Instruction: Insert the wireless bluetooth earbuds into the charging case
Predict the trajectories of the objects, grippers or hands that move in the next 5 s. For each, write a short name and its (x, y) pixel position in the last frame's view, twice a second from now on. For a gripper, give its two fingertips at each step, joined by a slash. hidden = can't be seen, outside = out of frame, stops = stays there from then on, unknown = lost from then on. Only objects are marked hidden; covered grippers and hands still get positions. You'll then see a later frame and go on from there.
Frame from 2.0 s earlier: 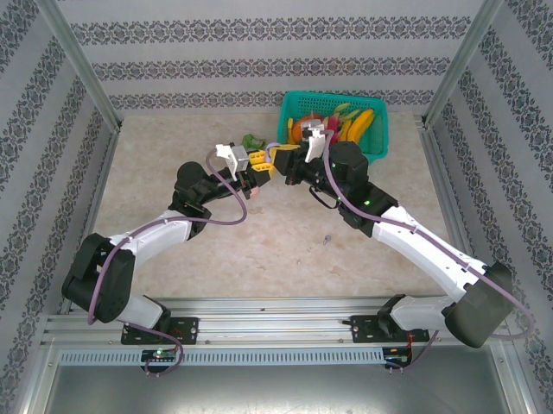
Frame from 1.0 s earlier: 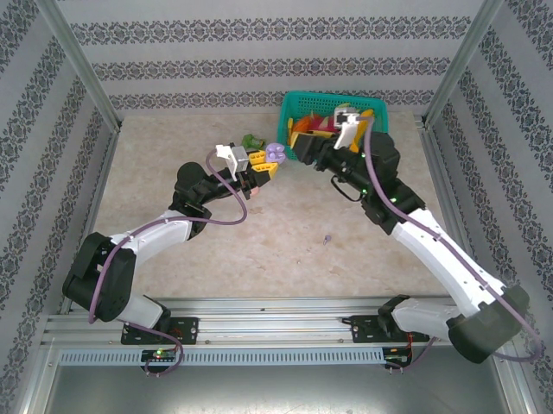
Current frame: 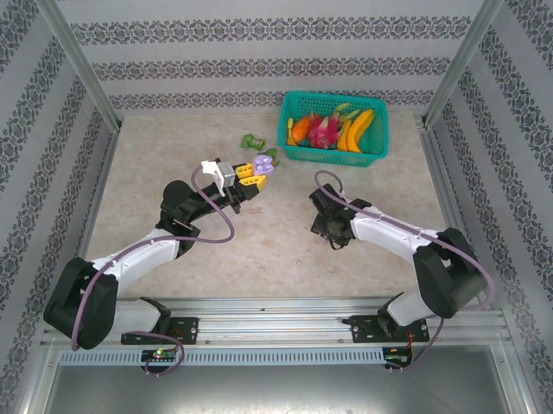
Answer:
robot's right gripper: (321, 228)/(336, 235) (324, 233)/(334, 239) (321, 235)/(332, 240) (323, 238)/(330, 241) (322, 237)/(330, 239) (322, 237)/(330, 239) (322, 237)/(330, 239) (323, 236)/(329, 238) (327, 230)/(332, 231) (332, 191)/(337, 192) (323, 143)/(327, 145)

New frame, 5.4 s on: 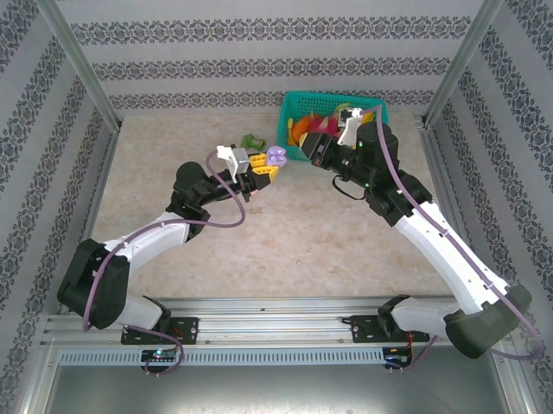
purple earbud charging case: (276, 156) (277, 154) (277, 154) (277, 154) (278, 154) (280, 154) (281, 156) (284, 162) (284, 173) (283, 186) (282, 197)
robot's left gripper: (275, 162)/(277, 167) (277, 159)/(280, 164) (277, 158)/(280, 163) (278, 159)/(280, 164) (279, 160)/(281, 165) (279, 160)/(281, 165) (280, 161)/(282, 166) (283, 165)/(285, 169) (285, 170)/(288, 173) (286, 190)/(289, 189) (281, 202)/(287, 199)
robot's right gripper: (302, 139)/(305, 141) (289, 145)/(292, 146) (285, 146)/(288, 147) (283, 150)/(286, 150) (278, 151)/(286, 153) (292, 144)/(303, 148) (287, 127)/(297, 130) (281, 147)/(287, 148) (312, 163)/(323, 168) (322, 183)/(333, 188) (325, 180)/(336, 186)

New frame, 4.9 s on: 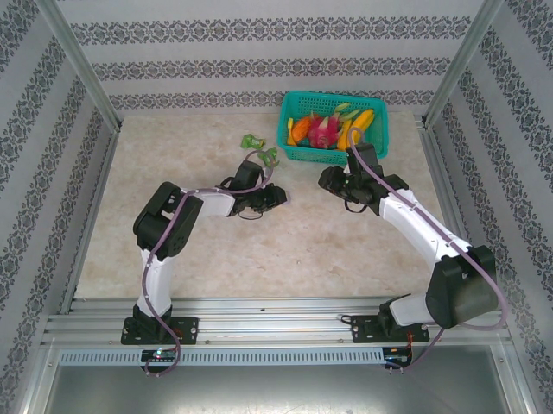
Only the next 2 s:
robot's left gripper: (282, 202)/(286, 200) (265, 205)/(289, 196) (206, 178)/(238, 185) (160, 203)/(192, 205) (170, 196)/(198, 198)
robot's right gripper: (324, 180)/(335, 186) (329, 173)/(352, 186) (358, 187)/(388, 196) (366, 190)/(397, 195) (360, 190)/(389, 191)

